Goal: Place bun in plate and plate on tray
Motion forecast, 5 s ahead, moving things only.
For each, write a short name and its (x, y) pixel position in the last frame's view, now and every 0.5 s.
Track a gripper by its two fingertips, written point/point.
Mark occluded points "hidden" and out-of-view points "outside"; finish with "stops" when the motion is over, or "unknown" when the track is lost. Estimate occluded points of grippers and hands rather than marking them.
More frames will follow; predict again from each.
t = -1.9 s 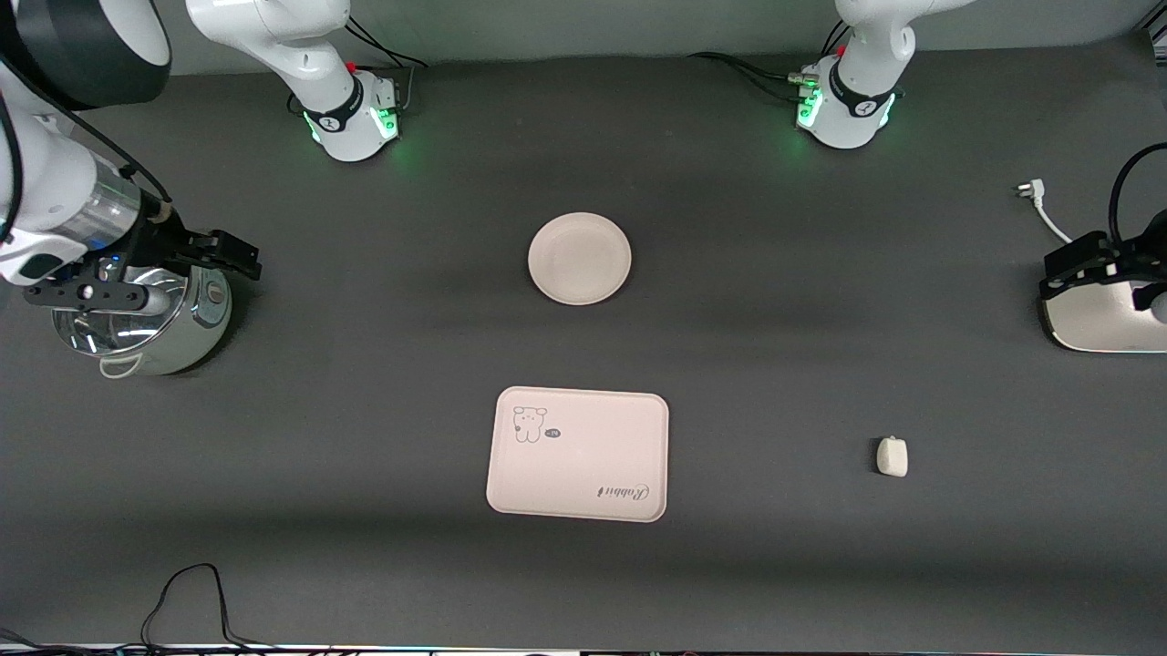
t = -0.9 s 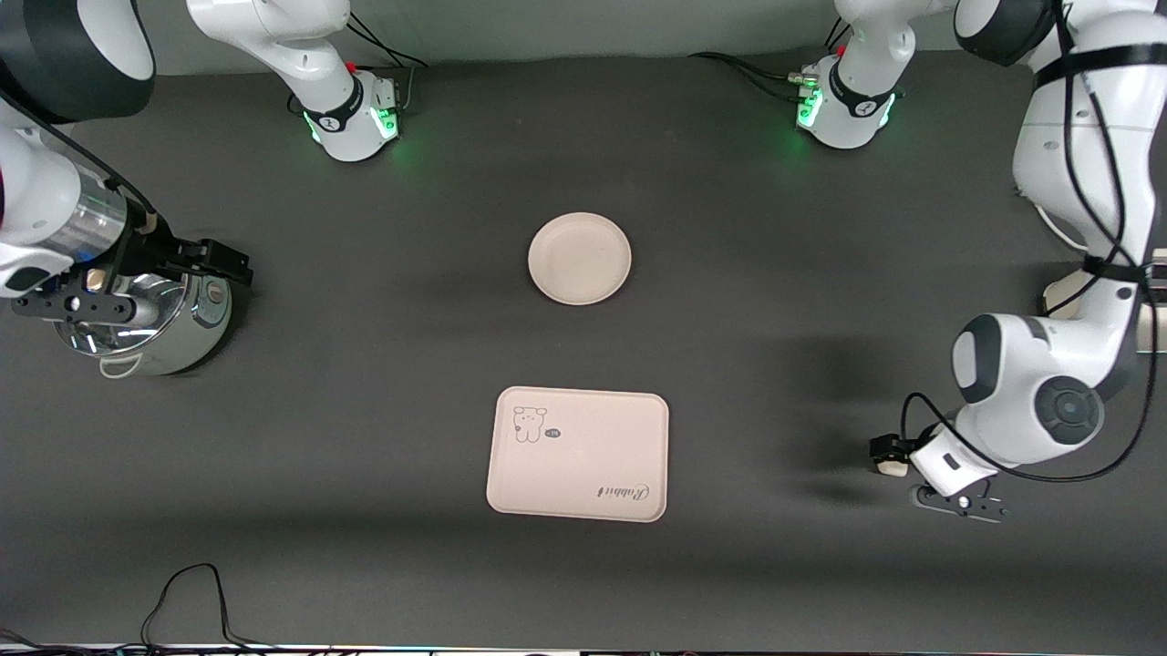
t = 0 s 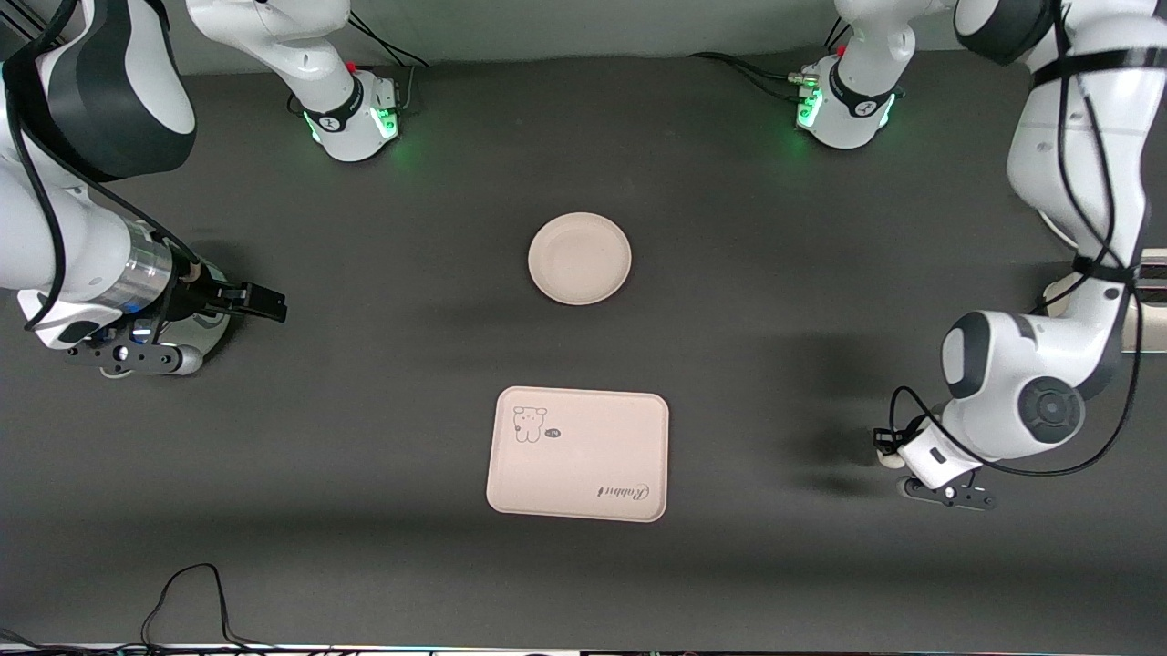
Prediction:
small white bun: (892, 450) (863, 378) hidden hidden hidden hidden hidden hidden hidden hidden hidden
robot's left gripper: (885, 452)/(892, 453) (880, 379)/(884, 380) (700, 257)/(706, 258) (592, 225)/(596, 225) (569, 257)/(573, 257) (566, 267)/(588, 264) (555, 268)/(601, 260) (562, 276)/(607, 267) (561, 277)/(607, 268) (574, 298)/(623, 291) (694, 387)/(760, 382)
robot's right gripper: (218, 310)/(281, 315) (215, 312)/(280, 315) (219, 315)/(282, 311) (224, 314)/(290, 307) (245, 324)/(303, 320) (257, 328)/(313, 324) (262, 333)/(316, 330) (265, 338)/(319, 336) (287, 339)/(337, 337) (318, 332)/(364, 331) (390, 313)/(430, 311)

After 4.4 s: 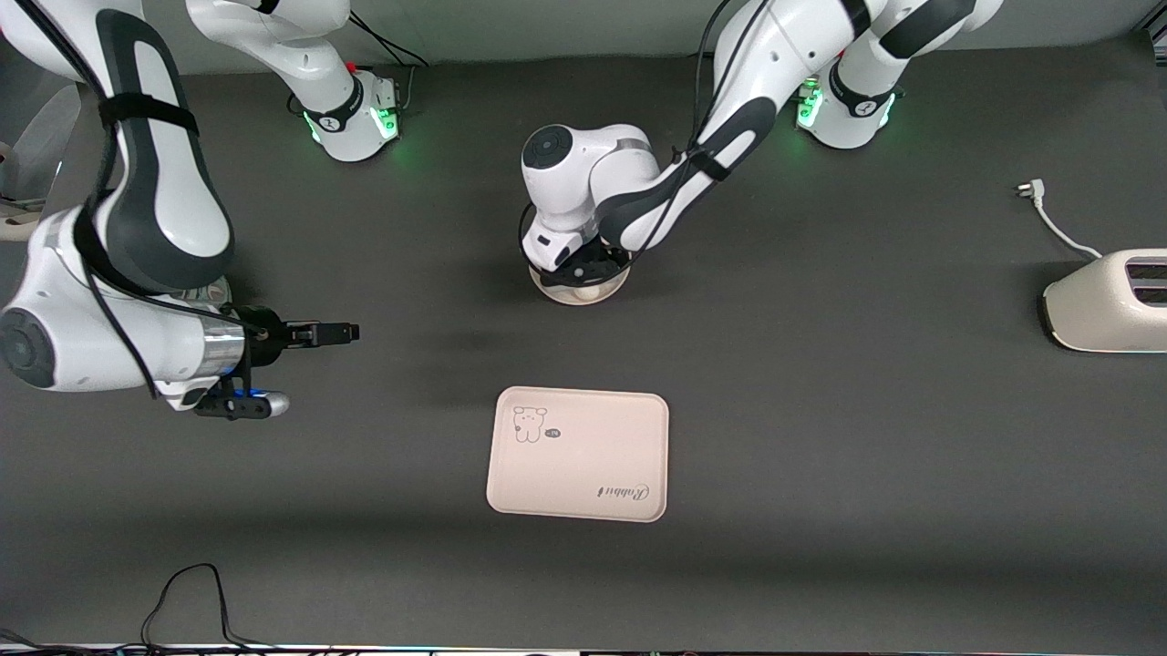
small white bun: hidden hidden (582, 282) (582, 282) (582, 282) (582, 282) (582, 282) (590, 285) (579, 275) (556, 272) (537, 279)
robot's left gripper: (566, 284)/(613, 276) (644, 367)/(705, 358) (890, 420)/(968, 428) (953, 380)/(1026, 379) (950, 347)/(1021, 342) (959, 327)/(1034, 320) (973, 307)/(1051, 301) (957, 307)/(1031, 302) (967, 319)/(1042, 314) (974, 326)/(1050, 320) (979, 322)/(1058, 318)
robot's right gripper: (308, 333)/(356, 332) (364, 319)/(405, 318) (465, 288)/(504, 285) (496, 285)/(535, 281) (507, 284)/(545, 282) (518, 276)/(554, 274) (522, 279)/(547, 279) (534, 274)/(549, 274) (543, 271)/(545, 271) (536, 279)/(538, 279) (523, 287)/(524, 287)

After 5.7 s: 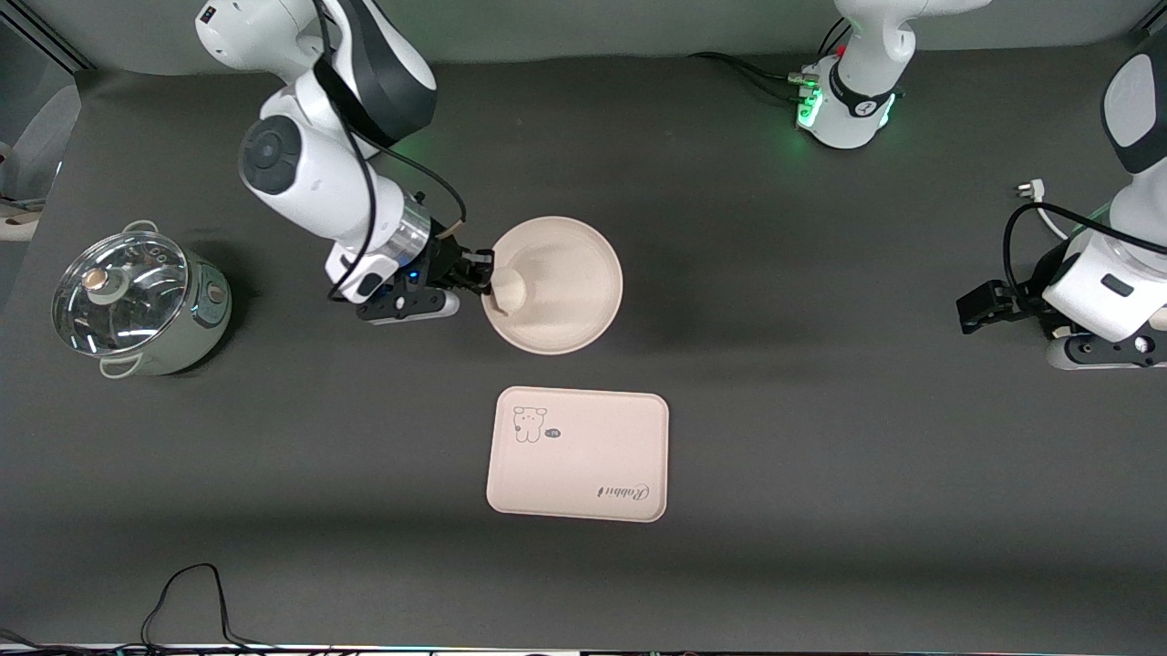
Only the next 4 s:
small white bun: (509, 290) (528, 373) (544, 442) (550, 446) stops
round beige plate: (552, 284) (571, 370) (586, 440) stops
robot's left gripper: (967, 326)/(1044, 323) (966, 329)/(1041, 323) (954, 327)/(1026, 317) (977, 314)/(1054, 319) (992, 305)/(1069, 309) (996, 305)/(1073, 308) (994, 302)/(1070, 305) (997, 298)/(1074, 302) (1006, 301)/(1086, 304)
robot's right gripper: (484, 290)/(486, 290) (497, 388)/(500, 388) (523, 442)/(525, 442) (532, 445)/(534, 445) (516, 448)/(543, 449) (465, 437)/(514, 435) (364, 364)/(420, 356) (252, 321)/(318, 312) (228, 323)/(295, 316)

